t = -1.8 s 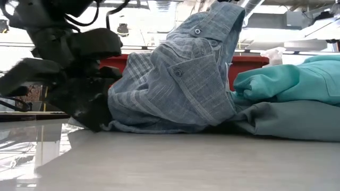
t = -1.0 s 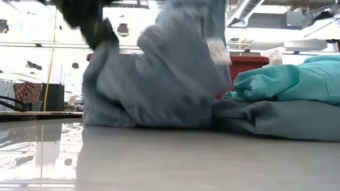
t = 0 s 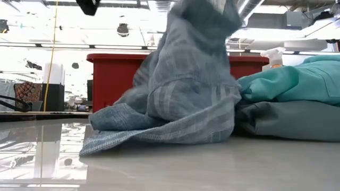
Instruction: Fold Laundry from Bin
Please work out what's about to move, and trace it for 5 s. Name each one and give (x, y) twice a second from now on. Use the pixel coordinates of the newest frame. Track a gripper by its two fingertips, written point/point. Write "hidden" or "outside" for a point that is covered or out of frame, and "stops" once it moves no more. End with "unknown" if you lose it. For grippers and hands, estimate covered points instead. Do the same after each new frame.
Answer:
blue plaid shirt: (181, 88) (182, 91) (183, 94) (183, 95) (175, 91) (149, 65) hidden (143, 85) (152, 90) (160, 96) (162, 98)
robot's left gripper: outside (144, 63)/(140, 52) (220, 91)/(228, 79) (204, 111)/(213, 105) (213, 137)/(214, 137) outside outside outside outside (57, 33)/(57, 33) (37, 48)/(36, 44)
robot's right gripper: outside (211, 3)/(211, 3) (217, 3)/(217, 4) outside (222, 0)/(222, 1) outside outside outside (250, 56)/(250, 57) (212, 32)/(213, 33) (194, 25)/(194, 26)

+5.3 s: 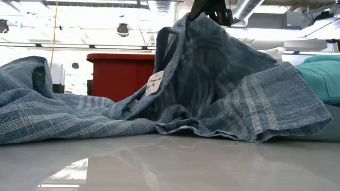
blue plaid shirt: (162, 98) (162, 98) (162, 98) (162, 97) (162, 96) (160, 90) (154, 80) (96, 82) (82, 80) (62, 77) (45, 74)
robot's left gripper: outside outside (191, 16)/(197, 10) (185, 25)/(192, 23) (189, 28)/(192, 25) (182, 10)/(182, 10) outside outside outside outside outside
robot's right gripper: (191, 23)/(191, 24) (191, 23)/(191, 24) (192, 24)/(192, 25) (192, 19)/(192, 20) (189, 14)/(190, 16) (183, 6)/(184, 12) outside/(220, 9) outside/(204, 11) (176, 83)/(176, 88) (118, 102)/(127, 106) (51, 69)/(63, 85)

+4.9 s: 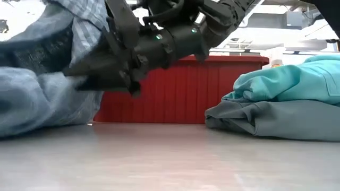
blue plaid shirt: (45, 74) (70, 66) (168, 44) (161, 89) (143, 107) (141, 110) (141, 110) (139, 104) (131, 91) (130, 85) (138, 87)
robot's right gripper: (61, 73)/(73, 88) (94, 57)/(94, 58) outside (186, 9)/(185, 17) (177, 49)/(180, 57) (170, 113)/(177, 113) (166, 134)/(172, 134) (140, 54)/(140, 54) (107, 6)/(107, 6) outside outside

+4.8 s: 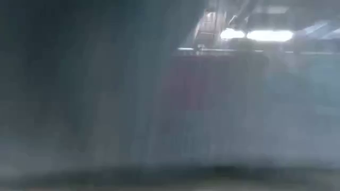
blue plaid shirt: (138, 85) (138, 90) (138, 108) (138, 122) (138, 122) (138, 122) (138, 122) (138, 122) (139, 121) (140, 116) (133, 110)
robot's right gripper: outside outside outside (262, 74)/(260, 78) (258, 29)/(259, 42) (253, 72)/(283, 119) (267, 84)/(302, 127) (243, 84)/(276, 124) (234, 103)/(271, 149) (195, 72)/(224, 117) (178, 87)/(194, 112)

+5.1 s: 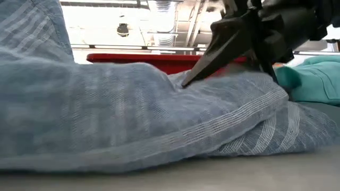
blue plaid shirt: (130, 109) (162, 48) (162, 45) (162, 42) (135, 69) (109, 96) (97, 107) (96, 108) (96, 108) (109, 90) (169, 56)
robot's right gripper: (179, 88)/(187, 100) outside outside outside outside outside/(266, 26) (149, 74)/(162, 87) (148, 114)/(162, 118) (150, 124)/(151, 124) outside outside

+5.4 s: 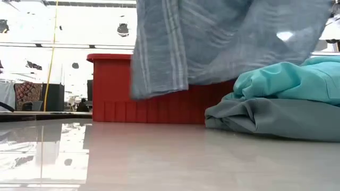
blue plaid shirt: (218, 29) (197, 48) (148, 92) (138, 86) (140, 84) (149, 88) (159, 93) (167, 100) (172, 112) (170, 113) (167, 111)

